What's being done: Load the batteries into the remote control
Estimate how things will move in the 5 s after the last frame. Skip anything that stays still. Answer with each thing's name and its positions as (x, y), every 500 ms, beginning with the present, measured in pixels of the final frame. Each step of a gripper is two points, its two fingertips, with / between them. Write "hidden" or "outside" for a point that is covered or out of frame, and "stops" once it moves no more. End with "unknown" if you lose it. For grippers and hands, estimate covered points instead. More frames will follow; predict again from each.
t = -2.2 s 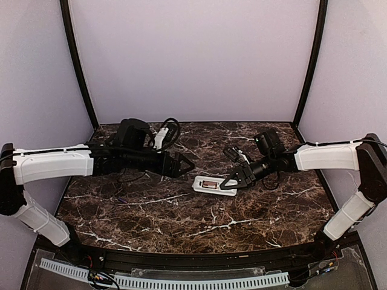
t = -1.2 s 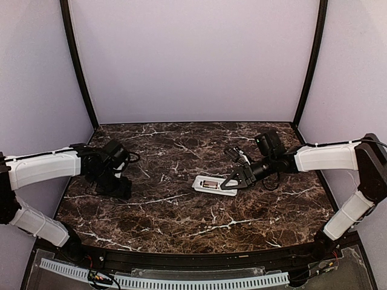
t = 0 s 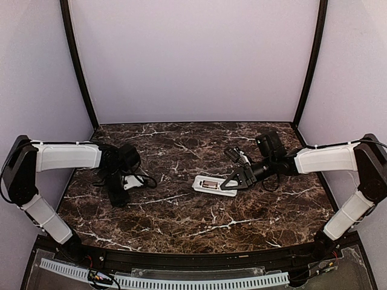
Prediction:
white remote control: (215, 185) (215, 184) (216, 183) (220, 182) (227, 183) (230, 186) (230, 187) (229, 187) (222, 193) (217, 196) (214, 197)
left gripper: (117, 206)/(125, 205) (120, 207)/(126, 206) (120, 205)/(125, 204) (136, 203)/(140, 202) (167, 204)/(171, 203) (176, 204)/(180, 203) (176, 206)/(180, 205) (171, 200)/(175, 198) (188, 198)/(191, 197) (195, 201)/(198, 199) (199, 202)/(202, 200)
right gripper: (221, 187)/(224, 190) (221, 185)/(225, 189) (222, 184)/(226, 187) (225, 183)/(229, 186) (232, 184)/(235, 187) (235, 187)/(238, 190) (235, 188)/(238, 190) (234, 188)/(238, 191) (227, 193)/(231, 196) (223, 196)/(227, 199) (220, 197)/(224, 200)

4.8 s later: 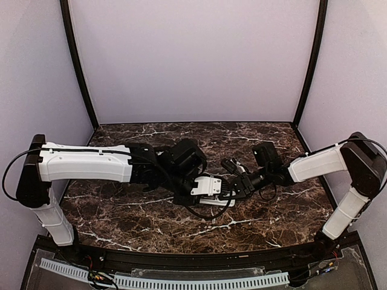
white remote control: (215, 198) (213, 197) (213, 197) (213, 198) (214, 198) (213, 198) (213, 193) (222, 186) (227, 184) (236, 178) (243, 178)
purple battery: hidden hidden hidden hidden hidden hidden (208, 190) (216, 184) (212, 194) (202, 205) hidden
left gripper: (198, 202)/(201, 200) (201, 201)/(203, 199) (202, 202)/(205, 199) (203, 202)/(205, 200) (204, 202)/(206, 200) (198, 199)/(201, 196) (188, 190)/(191, 187) (173, 185)/(178, 178) (175, 194)/(181, 187) (185, 201)/(192, 197) (181, 216)/(189, 214)
right gripper: (221, 197)/(224, 200) (219, 196)/(223, 199) (219, 196)/(223, 199) (220, 198)/(223, 201) (220, 198)/(224, 201) (219, 198)/(223, 201) (218, 194)/(223, 196) (224, 189)/(229, 187) (229, 188)/(235, 185) (237, 181)/(243, 178) (244, 181)/(249, 178)

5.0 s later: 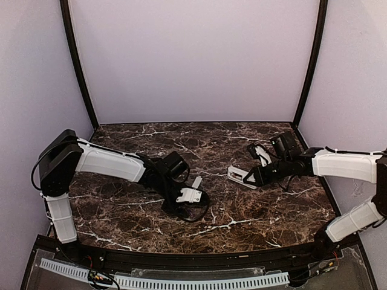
white remote control: (243, 178) (242, 178) (237, 181) (231, 189) (222, 194) (215, 202) (214, 203) stops
left gripper: (181, 216)/(189, 214) (182, 217)/(189, 216) (177, 216)/(182, 215) (180, 205)/(184, 204) (187, 200)/(191, 198) (194, 206)/(197, 203) (197, 208)/(199, 206) (200, 211)/(202, 208) (200, 211)/(203, 209) (197, 210)/(199, 207) (187, 204)/(190, 202)
right gripper: (244, 181)/(249, 178) (243, 181)/(249, 178) (240, 183)/(244, 181) (234, 190)/(239, 191) (227, 195)/(232, 198) (220, 202)/(224, 205) stops

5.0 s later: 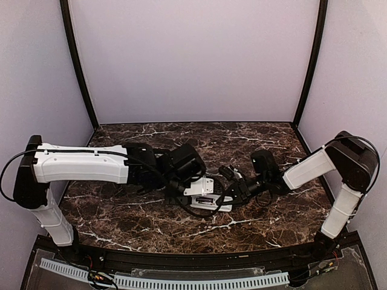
white remote control: (212, 202) (213, 195) (212, 194) (212, 195) (212, 195) (212, 195) (212, 195) (212, 195) (214, 195) (215, 196) (216, 197)
purple battery: (204, 200) (206, 192) (206, 191) (206, 192) (206, 192) (206, 192) (206, 192) (207, 193) (208, 193) (210, 194) (211, 196)
left gripper: (186, 204)/(189, 201) (193, 186)/(196, 182) (201, 182)/(203, 180) (200, 188)/(202, 185) (199, 190)/(201, 188) (199, 191)/(201, 189) (200, 193)/(202, 191) (204, 195)/(207, 193) (204, 190)/(207, 187) (207, 191)/(210, 188) (210, 195)/(213, 192)

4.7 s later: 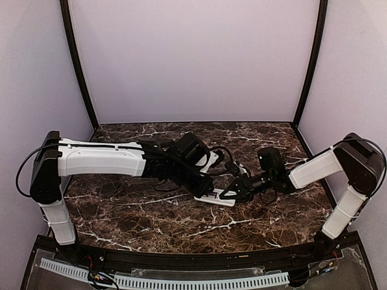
white remote control: (215, 196) (217, 198) (219, 196) (218, 200) (219, 201) (220, 201) (222, 192) (223, 176) (224, 163) (226, 162) (232, 163)
purple battery: (210, 195) (212, 196) (213, 195) (212, 199) (213, 200) (214, 201) (216, 193) (218, 178) (220, 165) (222, 165) (227, 166)
left gripper: (209, 193)/(212, 190) (210, 196)/(214, 193) (202, 196)/(207, 191) (206, 205)/(203, 193) (207, 208)/(203, 194) (209, 209)/(203, 194) (212, 202)/(204, 189) (215, 188)/(207, 177) (218, 176)/(210, 167) (216, 174)/(210, 166) (209, 169)/(210, 166)
right gripper: (220, 196)/(224, 199) (222, 198)/(226, 201) (225, 197)/(229, 200) (224, 202)/(229, 203) (225, 203)/(229, 204) (227, 200)/(231, 201) (232, 186)/(235, 189) (235, 172)/(238, 174) (233, 161)/(236, 163) (234, 160)/(237, 162) (239, 161)/(242, 163)

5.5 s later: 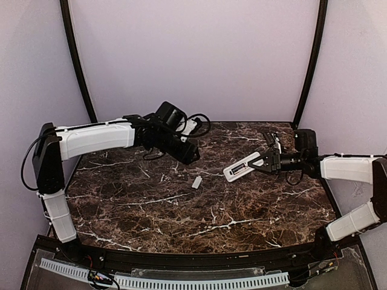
white remote control: (243, 167) (242, 178) (234, 189) (226, 198) (224, 201) stops
purple battery: (238, 169) (237, 180) (229, 191) (222, 200) stops
left gripper: (193, 163)/(199, 158) (199, 169)/(204, 165) (199, 174)/(205, 171) (198, 176)/(204, 172) (198, 176)/(204, 172) (197, 177)/(203, 174) (195, 178)/(202, 175) (191, 178)/(197, 174) (189, 178)/(196, 174) (194, 178)/(201, 175) (193, 180)/(201, 178)
right gripper: (249, 164)/(252, 166) (247, 175)/(250, 177) (238, 185)/(241, 187) (229, 193)/(233, 193) (227, 194)/(234, 190) (232, 191)/(239, 191) (237, 189)/(243, 191) (238, 185)/(243, 187) stops

